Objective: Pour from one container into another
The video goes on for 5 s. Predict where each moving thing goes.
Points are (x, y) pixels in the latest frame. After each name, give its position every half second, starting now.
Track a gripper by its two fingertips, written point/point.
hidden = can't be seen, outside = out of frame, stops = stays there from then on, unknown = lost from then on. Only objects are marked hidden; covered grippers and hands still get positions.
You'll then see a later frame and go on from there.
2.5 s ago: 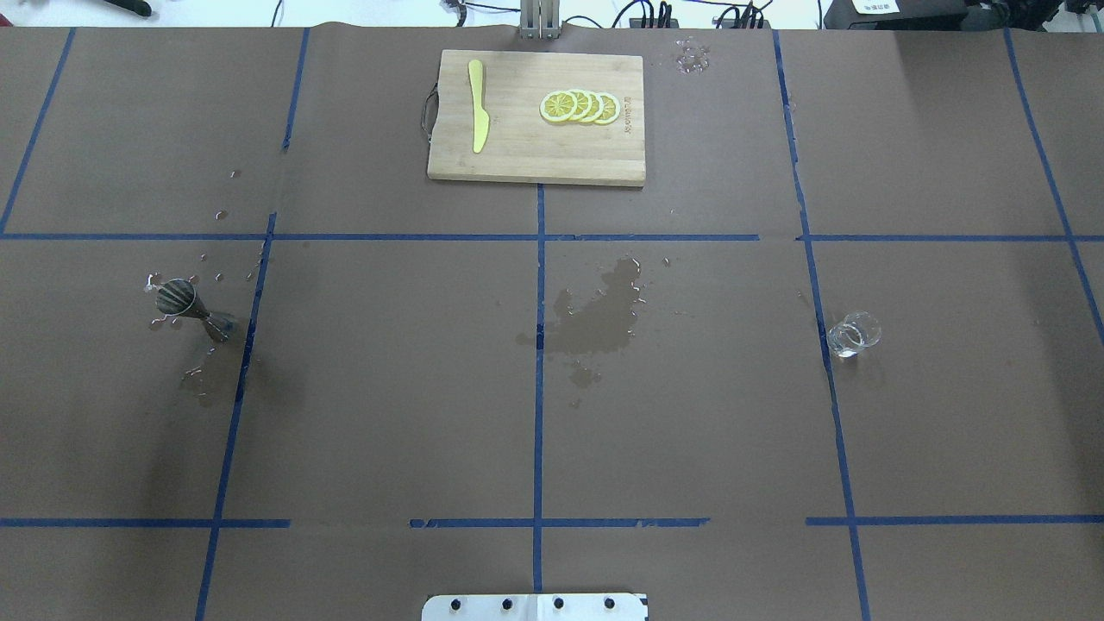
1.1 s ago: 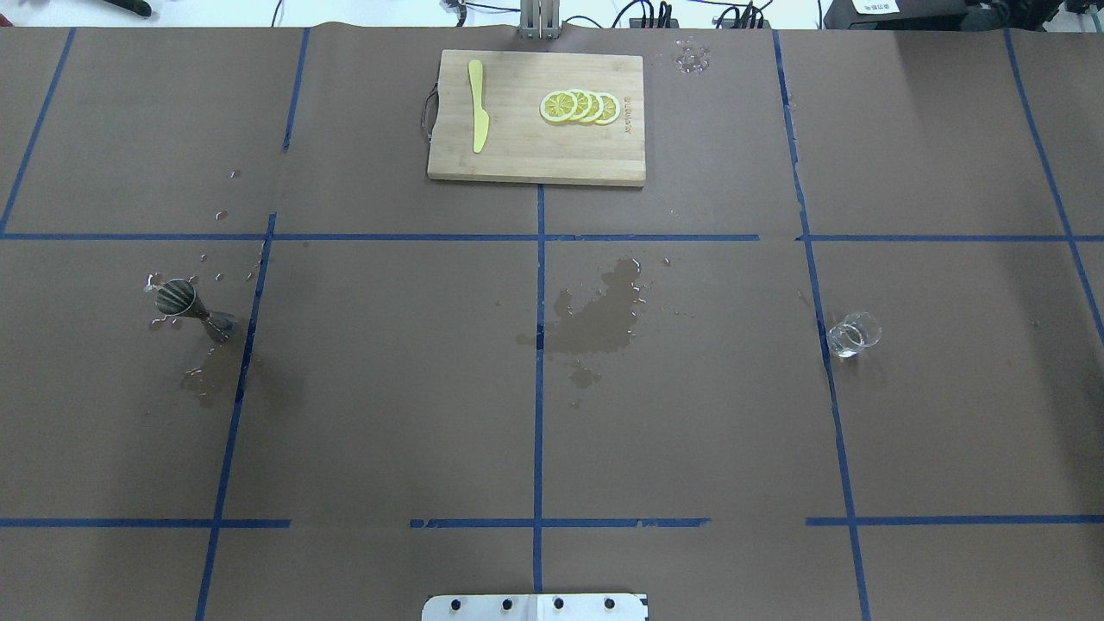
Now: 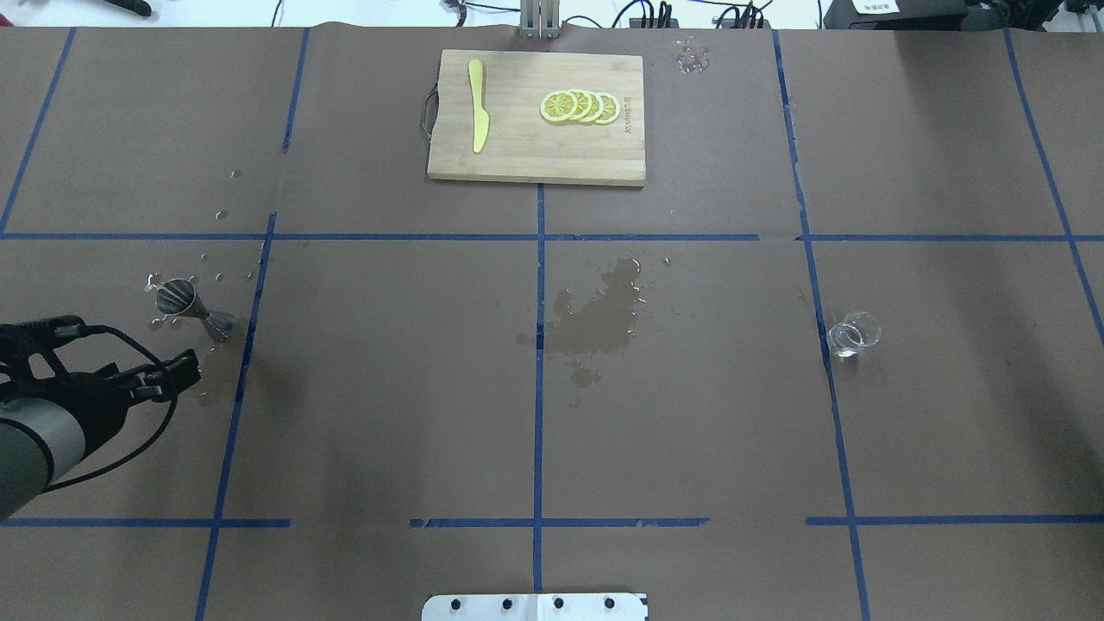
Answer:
steel jigger: (193, 309) (193, 309) (193, 309) (193, 309) (193, 309) (193, 309) (193, 309) (193, 309) (194, 309) (196, 297) (194, 266)
robot's left gripper: (121, 367)/(193, 355) (145, 353)/(215, 343) (184, 336)/(248, 327) (175, 321)/(238, 312) (175, 318)/(233, 310) (178, 313)/(231, 306) (180, 312)/(232, 305) (187, 309)/(230, 303) (193, 303)/(225, 299) (203, 298)/(219, 295) (201, 261)/(217, 259)
robot's right gripper: outside (1062, 219)/outside (1008, 276)/(1087, 295) (975, 328)/(1059, 343) (957, 357)/(1043, 371) (945, 382)/(1033, 394) (952, 396)/(1037, 407) (944, 399)/(1028, 407) (935, 395)/(1018, 400) (921, 388)/(997, 392) (919, 383)/(993, 385)

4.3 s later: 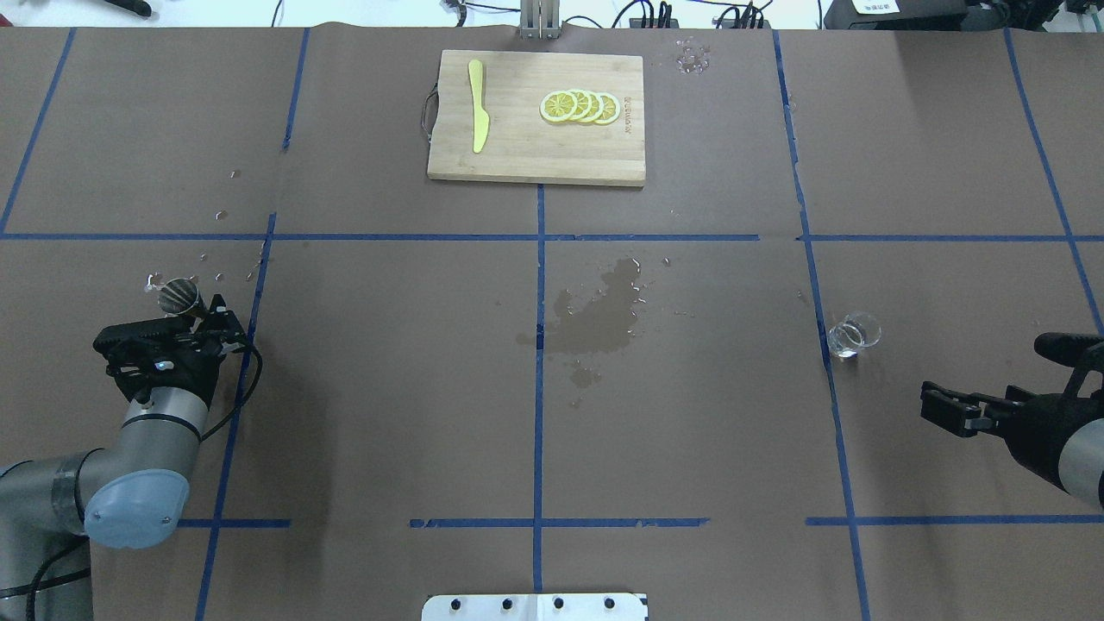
steel jigger: (197, 309) (195, 281) (194, 244) (205, 231) (239, 231) (264, 231) stops
robot's left gripper: (196, 302)/(224, 298) (203, 281)/(219, 279) (202, 238)/(218, 237) (218, 228)/(235, 227) (250, 229)/(266, 231) (271, 228)/(288, 230) stops
robot's right gripper: (925, 390)/(1004, 394) (920, 385)/(995, 388) (909, 377)/(979, 377) (864, 365)/(930, 358) (833, 363)/(897, 353) (827, 352)/(891, 341) (821, 331)/(886, 322) (809, 319)/(873, 311) (812, 319)/(876, 311) (825, 329)/(888, 320) (823, 336)/(882, 327)

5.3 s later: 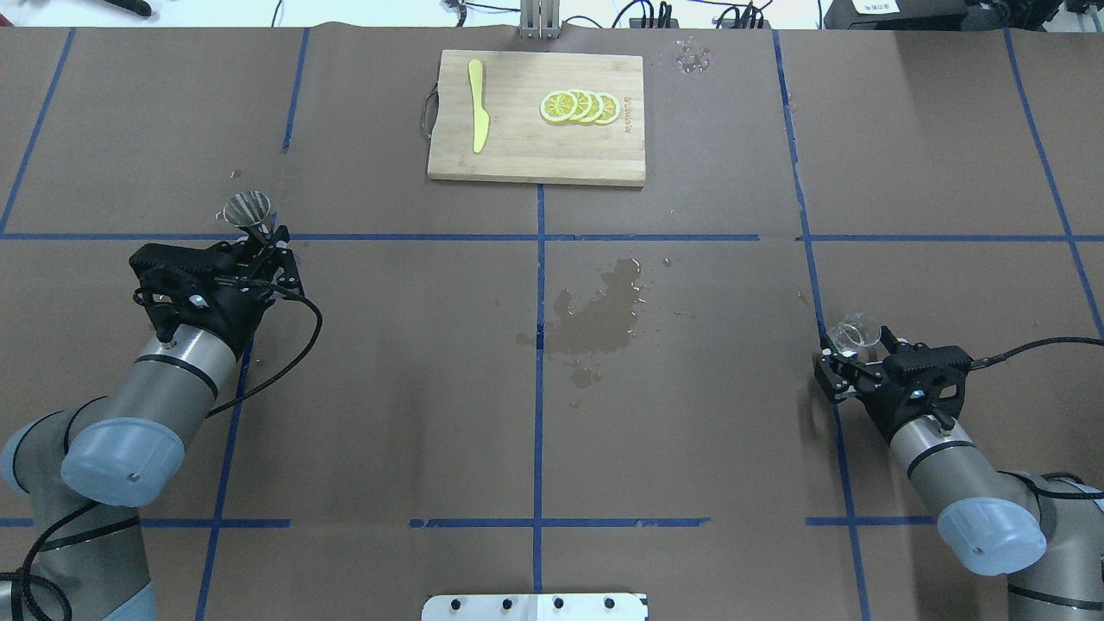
steel jigger: (264, 231) (264, 231) (270, 232) (369, 239) (467, 245) (524, 251) (552, 255) (575, 256) (590, 254) (591, 257) hidden
small clear glass beaker: (854, 335) (852, 334) (843, 331) (838, 303) (832, 276) (799, 246) (745, 214) (699, 193) (665, 191) (655, 188) (650, 187)
robot's left gripper: (270, 227)/(286, 229) (270, 227)/(286, 229) (271, 227)/(288, 229) (352, 222)/(368, 225) (489, 254)/(503, 262) (532, 261)/(543, 272) (560, 264)/(570, 275) (578, 262)/(588, 273) (592, 261)/(603, 271) (597, 264)/(608, 275) (601, 263)/(612, 274)
robot's right gripper: (822, 337)/(878, 329) (826, 335)/(863, 329) (819, 328)/(852, 323) (807, 316)/(841, 309) (807, 292)/(842, 279) (787, 257)/(821, 237) (732, 218)/(767, 191) (683, 215)/(718, 186) (665, 214)/(695, 181) (656, 217)/(682, 181) (650, 216)/(673, 178)

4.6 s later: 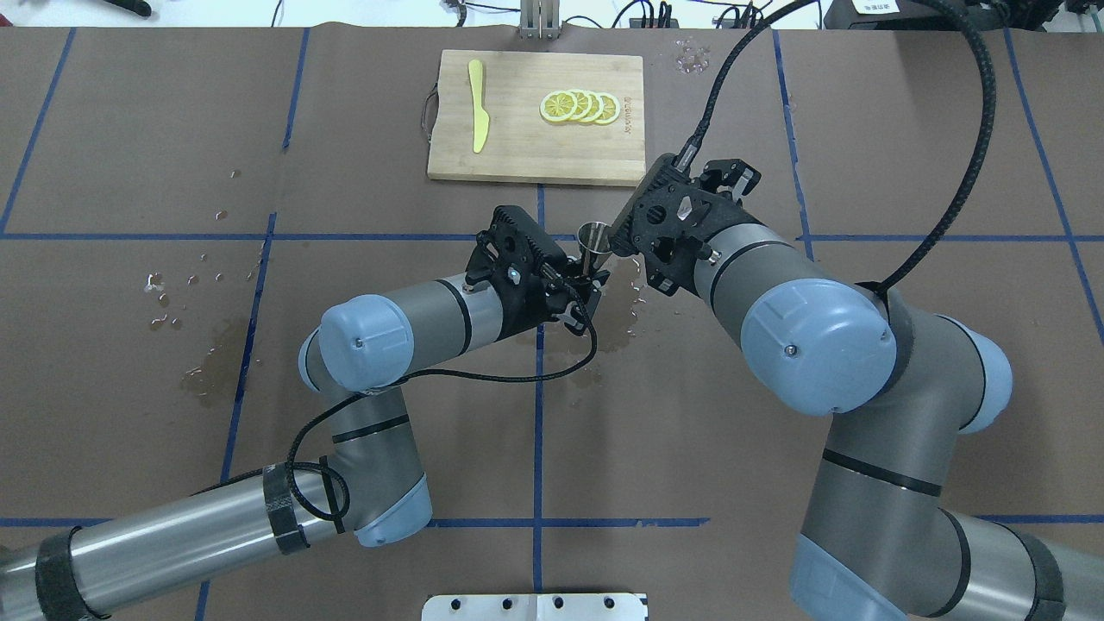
small clear glass beaker: (654, 188) (649, 187) (645, 186) (640, 185) (635, 182) (630, 179) (626, 175) (619, 170) (610, 167) (614, 164) (628, 161)
robot's right gripper: (657, 218)/(682, 181) (648, 216)/(671, 178) (641, 209)/(661, 170) (638, 204)/(655, 164) (632, 201)/(644, 159) (634, 195)/(641, 153) (642, 183)/(645, 142) (632, 178)/(634, 135) (625, 179)/(627, 137) (617, 176)/(629, 134) (618, 170)/(641, 131)

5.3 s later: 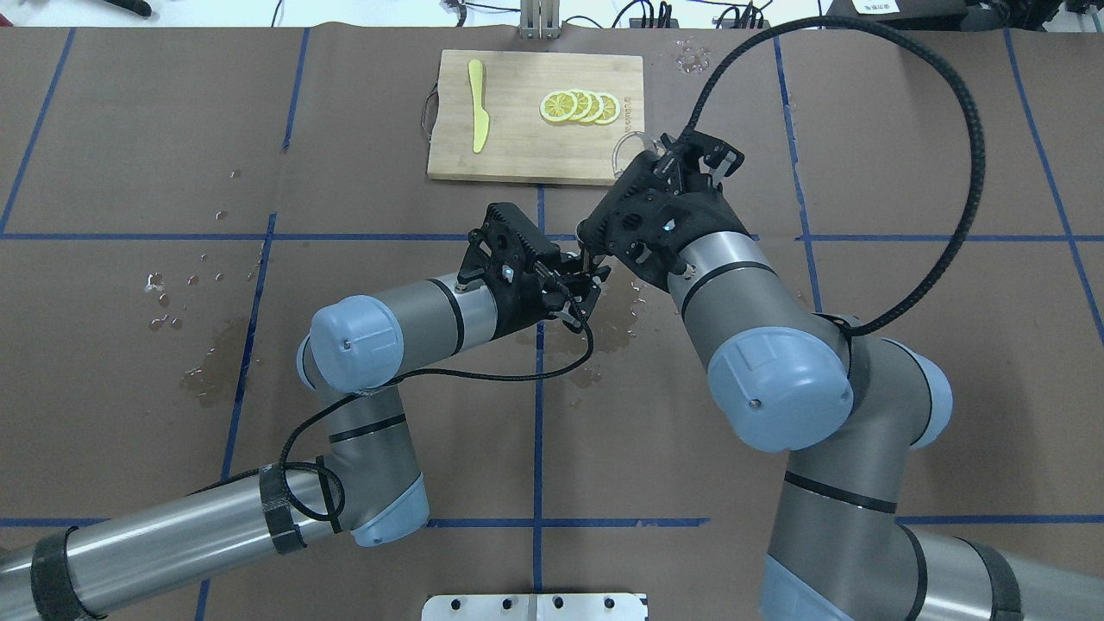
steel jigger: (588, 255) (536, 235) (461, 217) (337, 217) (232, 236) (179, 265) (183, 293) (199, 308) (203, 322) stops
small clear glass beaker: (637, 160) (710, 186) (785, 218) (837, 231) (863, 222) (885, 226) (900, 231) (902, 234) (895, 241) (888, 252) (883, 260)
robot's left gripper: (599, 259)/(609, 270) (559, 244)/(571, 253) (474, 213)/(487, 221) (338, 206)/(352, 213) (227, 230)/(241, 231) (188, 257)/(202, 256) (196, 286)/(211, 286) (212, 302)/(227, 302) (210, 303)/(232, 303) (204, 306)/(245, 307) (168, 321)/(233, 328)
robot's right gripper: (636, 176)/(665, 141) (695, 195)/(734, 170) (757, 226)/(798, 213) (815, 240)/(855, 231) (826, 225)/(866, 220) (852, 231)/(890, 228) (863, 234)/(899, 236) (866, 235)/(902, 238) (860, 243)/(896, 245) (852, 253)/(889, 254) (849, 259)/(885, 260)

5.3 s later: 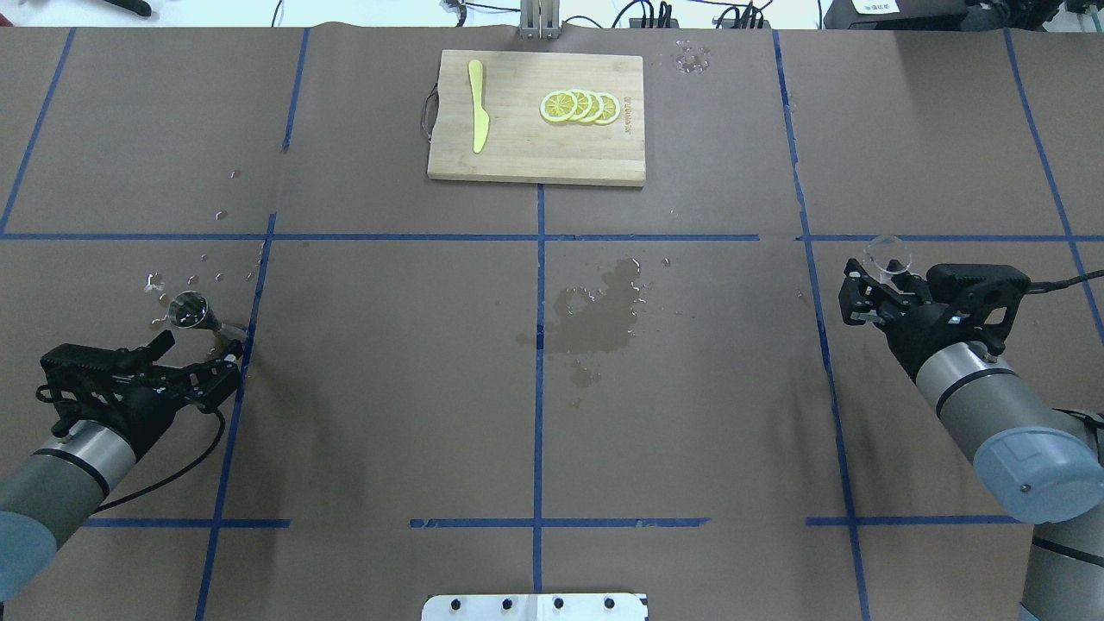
small clear glass beaker: (883, 262) (874, 293) (862, 327) (860, 342) (862, 350) stops
robot's left gripper: (175, 333)/(239, 342) (148, 362)/(210, 376) (135, 390)/(199, 408) (136, 392)/(200, 410) (130, 387)/(193, 404) (129, 381)/(191, 397) (129, 379)/(192, 396) (132, 379)/(195, 396) (130, 387)/(190, 404) (113, 385)/(175, 402) (79, 312)/(147, 337)
robot's right gripper: (849, 263)/(886, 264) (842, 287)/(878, 287) (833, 320)/(868, 321) (829, 335)/(863, 336) (823, 345)/(879, 346) (820, 349)/(882, 351) (820, 350)/(882, 352) (837, 353)/(900, 354) (817, 391)/(879, 388) (827, 427)/(890, 418) (869, 431)/(939, 417)

